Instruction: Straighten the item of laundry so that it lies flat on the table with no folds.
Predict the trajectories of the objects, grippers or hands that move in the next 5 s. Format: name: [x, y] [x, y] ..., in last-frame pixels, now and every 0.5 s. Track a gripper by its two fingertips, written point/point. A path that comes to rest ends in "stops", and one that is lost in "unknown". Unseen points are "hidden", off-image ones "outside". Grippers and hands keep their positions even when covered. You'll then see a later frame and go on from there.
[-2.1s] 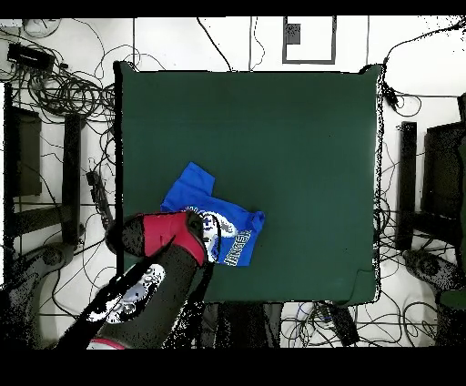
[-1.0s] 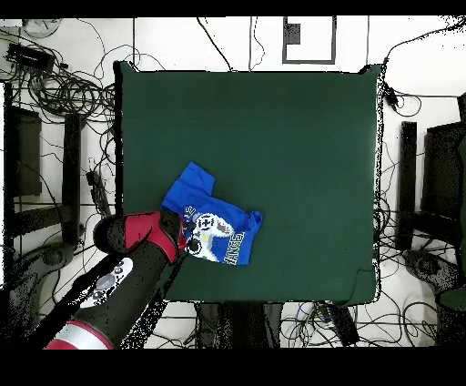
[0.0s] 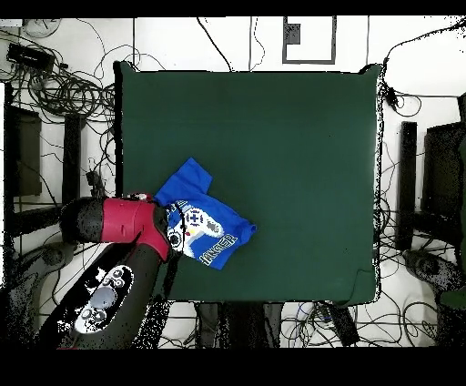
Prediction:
blue printed T-shirt: [195, 219] [195, 219] [195, 219] [195, 219] [195, 219] [195, 219] [195, 220] [199, 222] [207, 225] [211, 226] [212, 227]
gripper: [160, 205]/[161, 220] [156, 201]/[157, 216] [178, 212]/[181, 227] [213, 210]/[215, 226] [227, 200]/[229, 215] [217, 205]/[220, 219] [222, 214]/[225, 228] [237, 225]/[239, 238] [252, 229]/[254, 242] [299, 244]/[304, 257] [343, 247]/[350, 261]

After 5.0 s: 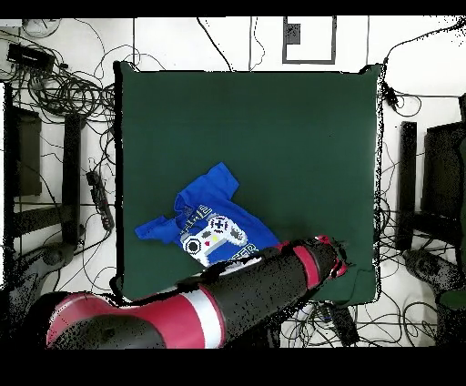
blue printed T-shirt: [212, 227] [212, 227] [212, 227] [212, 227] [212, 227] [212, 227] [212, 227] [212, 227] [217, 229] [228, 234] [247, 241]
gripper: [349, 246]/[356, 260] [341, 236]/[345, 252] [307, 223]/[309, 239] [280, 215]/[282, 230] [263, 209]/[265, 224] [255, 215]/[254, 229] [253, 223]/[252, 237] [252, 231]/[252, 244] [256, 236]/[256, 250] [281, 248]/[282, 261] [305, 263]/[306, 277]

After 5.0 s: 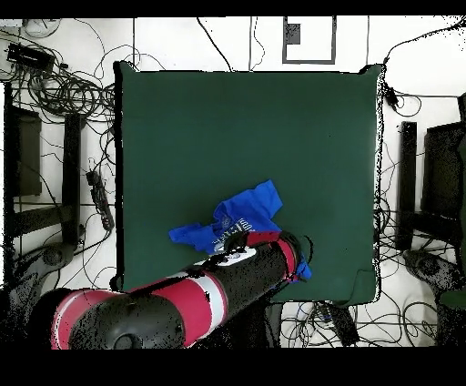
gripper: [305, 263]/[306, 276] [316, 265]/[316, 279] [325, 260]/[325, 275] [329, 245]/[327, 261] [312, 237]/[310, 254] [283, 220]/[283, 237] [267, 218]/[267, 233] [263, 222]/[263, 237] [265, 216]/[265, 230] [265, 214]/[264, 227] [260, 212]/[260, 225]

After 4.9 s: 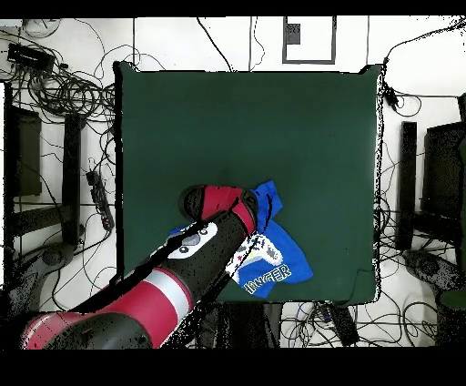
blue printed T-shirt: [248, 242] [248, 242] [248, 242] [254, 234] [264, 225] [268, 222] [269, 222] [269, 220] [271, 212] [274, 208] [277, 207]
gripper: [260, 213]/[260, 226] [260, 212]/[260, 225] [260, 212]/[260, 225] [273, 202]/[274, 215] [298, 190]/[301, 203] [307, 193]/[311, 206] [308, 194]/[313, 206] [310, 191]/[316, 203] [310, 175]/[318, 186] [316, 172]/[326, 182] [325, 177]/[335, 187]

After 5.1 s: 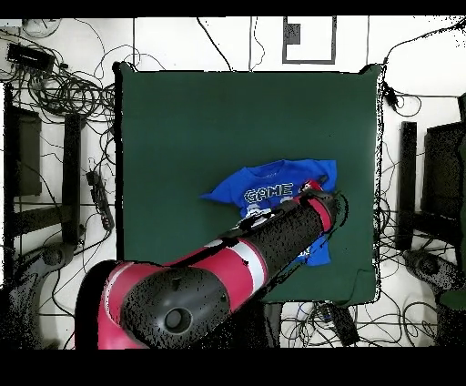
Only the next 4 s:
gripper: [327, 179]/[337, 188] [353, 182]/[364, 192] [376, 185]/[389, 194] [387, 200]/[398, 211] [380, 205]/[386, 219] [358, 190]/[364, 204] [333, 187]/[339, 202] [307, 188]/[313, 202] [297, 195]/[303, 208]

